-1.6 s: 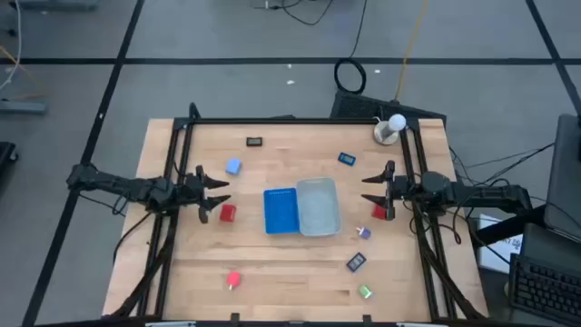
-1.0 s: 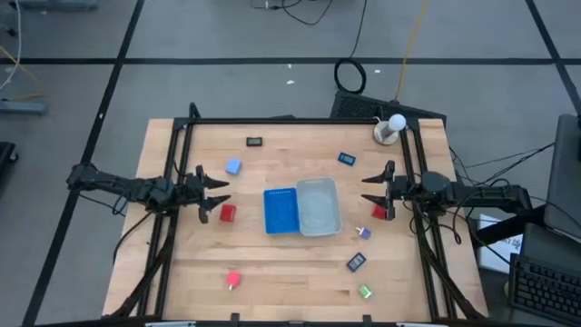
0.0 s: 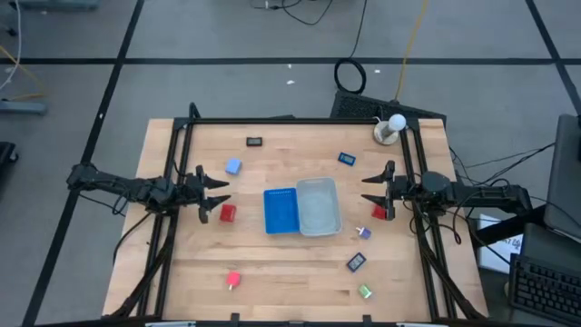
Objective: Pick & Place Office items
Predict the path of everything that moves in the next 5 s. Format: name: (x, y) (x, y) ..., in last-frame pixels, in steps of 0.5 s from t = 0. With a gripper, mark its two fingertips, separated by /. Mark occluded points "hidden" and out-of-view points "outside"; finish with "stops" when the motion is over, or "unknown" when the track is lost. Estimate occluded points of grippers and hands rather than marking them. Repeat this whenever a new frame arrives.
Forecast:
robot's right gripper: (361, 196)/(361, 183) (361, 196)/(361, 183) (361, 196)/(361, 183) (361, 196)/(361, 183) (362, 192)/(362, 180) (364, 188)/(363, 178) (363, 188)/(363, 177) (359, 191)/(359, 179) (350, 201)/(351, 187) (353, 214)/(356, 199) (380, 220)/(390, 211)

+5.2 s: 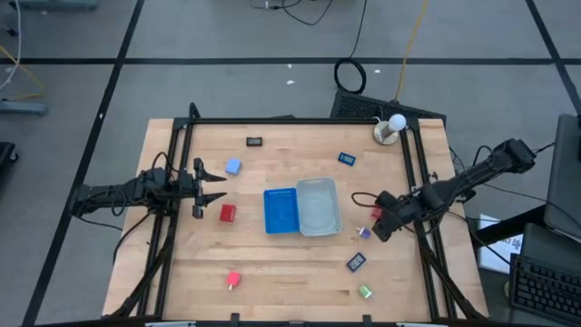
red charger plug: (379, 211) (379, 211) (380, 209) (379, 204) (372, 187) (371, 187) hidden (395, 202) stops
robot's right gripper: (374, 229)/(383, 219) (379, 228)/(388, 219) (380, 216)/(390, 209) (375, 211)/(385, 206) (367, 194)/(377, 189) (356, 189)/(365, 181) (356, 203)/(364, 197) (345, 204)/(345, 193) (350, 196)/(347, 180) (372, 192)/(381, 181) (388, 203)/(400, 196)

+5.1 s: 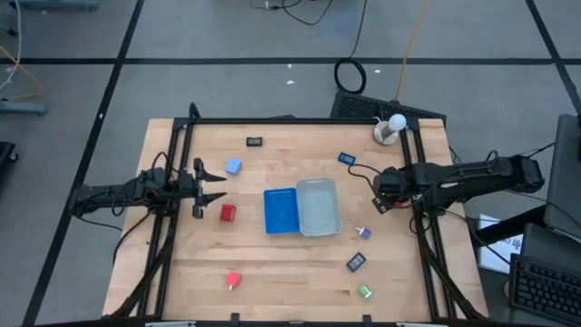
red charger plug: (395, 202) (395, 202) (389, 210) (387, 209) (377, 199) (350, 183) (332, 174) (324, 185) (323, 184) (324, 177) (324, 171)
robot's left gripper: (227, 180)/(227, 193) (227, 180)/(227, 193) (227, 180)/(227, 193) (227, 180)/(227, 193) (227, 180)/(227, 193) (227, 180)/(227, 193) (227, 180)/(227, 193) (221, 167)/(223, 180) (221, 168)/(220, 179) (234, 169)/(236, 172) (255, 170)/(254, 172)
robot's right gripper: (388, 202)/(400, 195) (389, 201)/(401, 196) (382, 210)/(394, 205) (381, 207)/(391, 202) (369, 199)/(378, 195) (342, 181)/(347, 174) (328, 176)/(330, 165) (321, 188)/(319, 175) (321, 188)/(319, 174) (321, 181)/(320, 166) (323, 177)/(323, 162)

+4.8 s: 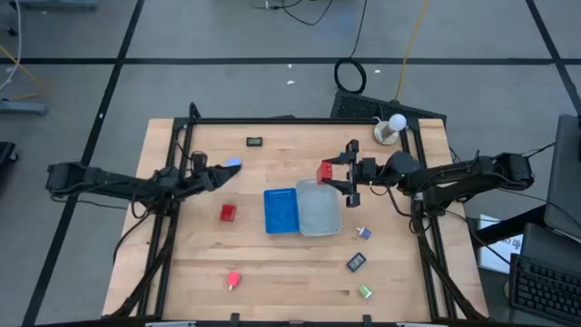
red charger plug: (324, 173) (325, 170) (325, 167) (326, 165) (325, 167) (323, 170) (320, 173) (312, 177) (306, 170) (286, 175) (272, 182)
robot's left gripper: (242, 167)/(241, 169) (281, 167)/(280, 171) (309, 162)/(305, 167) (325, 165)/(319, 170) (324, 168)/(316, 173) (321, 169)/(316, 172) (318, 168)/(312, 171) (307, 175)/(300, 180) (298, 164)/(295, 171) (277, 167)/(276, 175) (264, 178)/(264, 185)
robot's right gripper: (323, 178)/(323, 162) (325, 174)/(326, 158) (328, 174)/(330, 155) (323, 172)/(325, 153) (320, 173)/(323, 153) (318, 175)/(321, 156) (310, 176)/(313, 153) (317, 177)/(321, 154) (342, 176)/(345, 156) (354, 180)/(357, 161) (357, 185)/(360, 167)

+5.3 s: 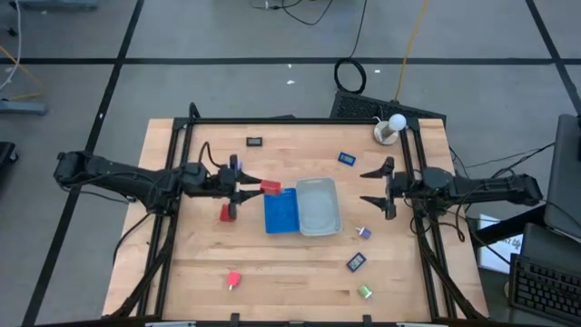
red charger plug: (271, 187) (274, 197) (278, 203) (277, 205) (281, 203) (297, 200) (306, 204) (311, 210) (318, 213) stops
robot's left gripper: (264, 183)/(265, 191) (267, 193)/(267, 200) (272, 199)/(272, 206) (272, 200)/(271, 207) (272, 198)/(272, 204) (290, 194)/(289, 200) (303, 199)/(304, 205) (305, 200)/(306, 207) (303, 190)/(304, 197) (280, 182)/(278, 193) (251, 176)/(251, 188)

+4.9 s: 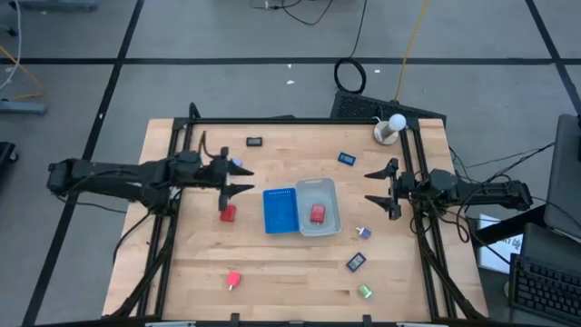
robot's left gripper: (254, 174)/(254, 185) (240, 175)/(240, 187) (236, 171)/(237, 182) stops
robot's right gripper: (365, 195)/(365, 176) (367, 193)/(365, 177) (377, 201)/(368, 184) (350, 216)/(349, 196) (348, 227)/(352, 209) (361, 235)/(366, 218) (361, 238)/(367, 221) (363, 236)/(370, 220) (362, 236)/(367, 223) stops

